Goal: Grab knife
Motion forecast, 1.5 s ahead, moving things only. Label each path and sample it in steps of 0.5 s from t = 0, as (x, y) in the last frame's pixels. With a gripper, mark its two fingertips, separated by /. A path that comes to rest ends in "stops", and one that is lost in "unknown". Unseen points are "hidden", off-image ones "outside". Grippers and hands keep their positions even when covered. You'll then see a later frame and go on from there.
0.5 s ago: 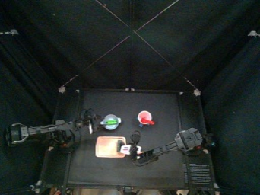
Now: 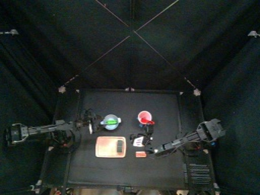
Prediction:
robot's right gripper: (128, 135)/(135, 134) (144, 126)/(152, 127) (148, 124)/(156, 126) (147, 120)/(154, 123)

